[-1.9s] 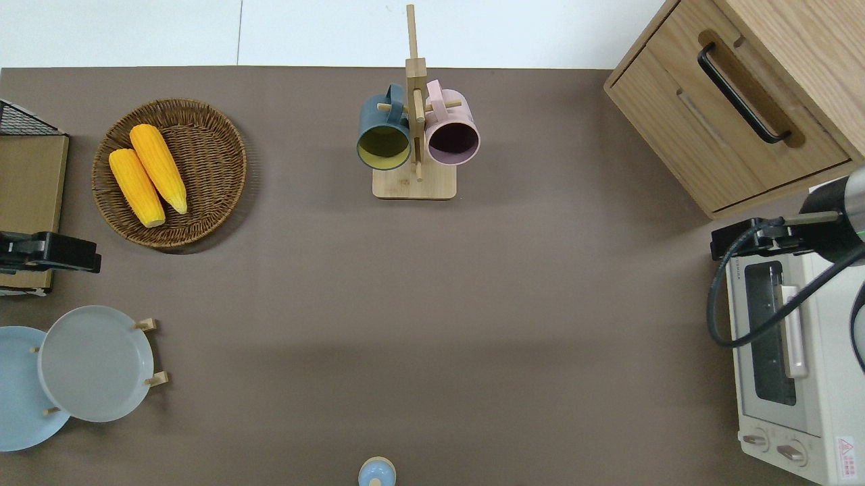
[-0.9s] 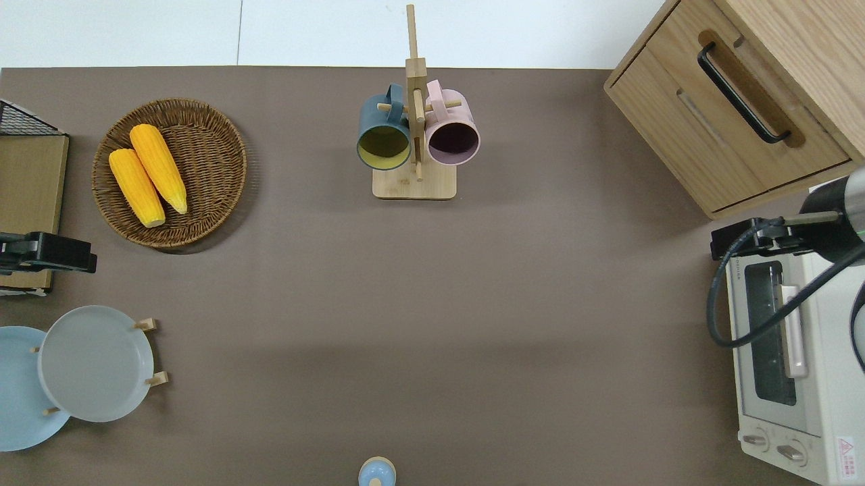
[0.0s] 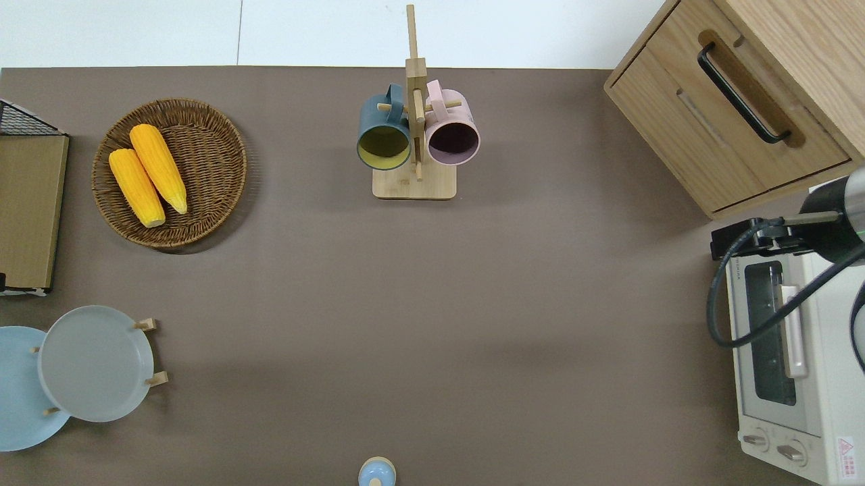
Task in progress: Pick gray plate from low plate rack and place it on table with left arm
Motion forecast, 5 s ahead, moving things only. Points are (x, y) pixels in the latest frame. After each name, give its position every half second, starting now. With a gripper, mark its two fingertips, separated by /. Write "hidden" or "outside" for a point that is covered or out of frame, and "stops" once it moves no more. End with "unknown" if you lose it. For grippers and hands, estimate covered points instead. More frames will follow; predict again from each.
gray plate: (96, 363) (96, 363) (96, 363) (96, 363) (96, 363) (96, 363) (96, 362) (95, 362) (82, 363) (40, 367) (21, 373)
left gripper: (1, 278)/(4, 285) (11, 294)/(20, 304) (35, 310)/(39, 319) (61, 326)/(59, 333) (84, 341)/(76, 346) (84, 343)/(75, 347) (84, 345)/(75, 349) (83, 347)/(74, 350) (67, 348)/(62, 350) (27, 347)/(27, 350) outside

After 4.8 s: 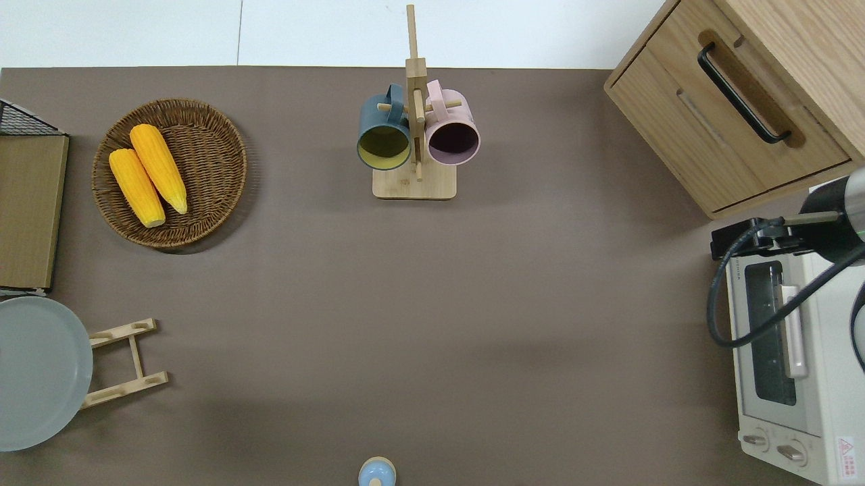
gray plate: (19, 373) (28, 373) (101, 374) (150, 368) (198, 361) (244, 355) (259, 355) (272, 354) stops
left gripper: outside (7, 356)/(7, 359) (80, 358)/(77, 358) (130, 352)/(127, 353) (181, 347)/(177, 348) (229, 342)/(224, 343) (243, 343)/(239, 343) (258, 341)/(253, 342) (263, 339)/(253, 341) (255, 331)/(245, 333) (226, 319)/(217, 321)

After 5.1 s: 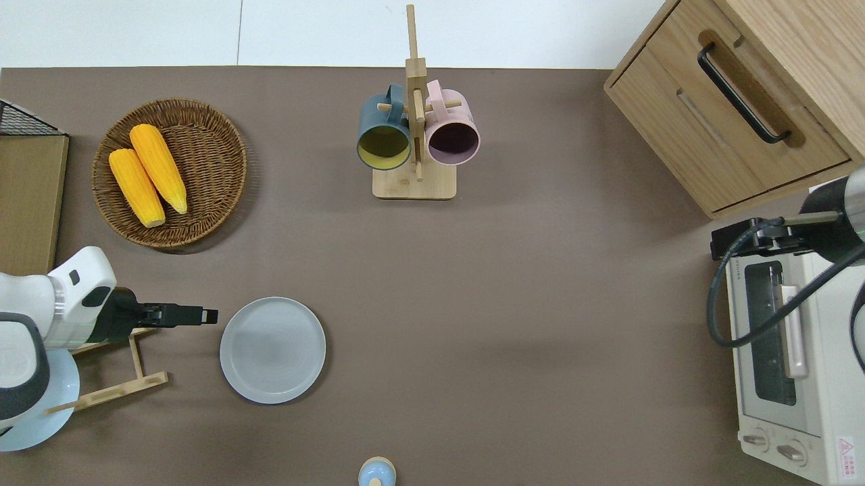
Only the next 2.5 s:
left gripper: (218, 316)/(210, 317) (136, 293)/(132, 295) (48, 276)/(56, 280) (9, 272)/(23, 278) (28, 267)/(41, 276) (45, 267)/(57, 277)

